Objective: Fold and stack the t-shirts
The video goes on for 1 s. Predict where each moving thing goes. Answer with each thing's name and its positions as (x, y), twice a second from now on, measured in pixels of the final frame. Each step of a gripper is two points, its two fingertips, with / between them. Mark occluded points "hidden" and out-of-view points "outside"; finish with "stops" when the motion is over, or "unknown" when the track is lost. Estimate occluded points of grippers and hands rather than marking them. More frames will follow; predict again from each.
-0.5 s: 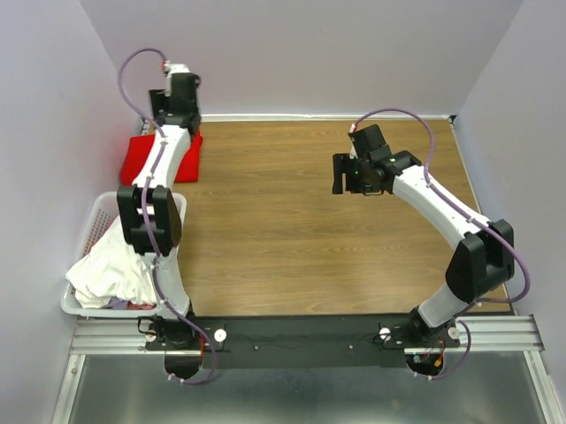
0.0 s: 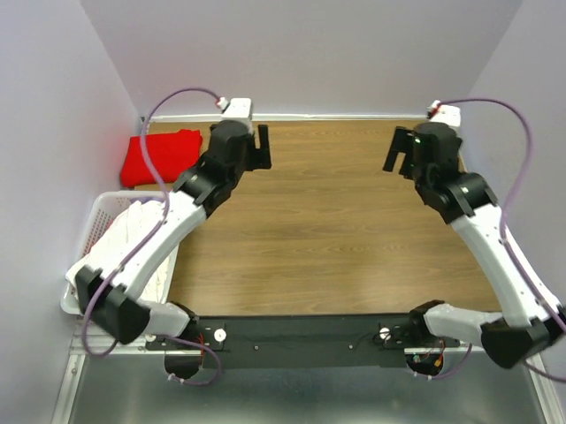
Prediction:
robot's left gripper: (238, 147)/(266, 148) (125, 162)/(158, 148) (107, 171)/(138, 155)
robot's right gripper: (394, 155)/(428, 162) (472, 164)/(509, 180) (471, 165)/(509, 180)

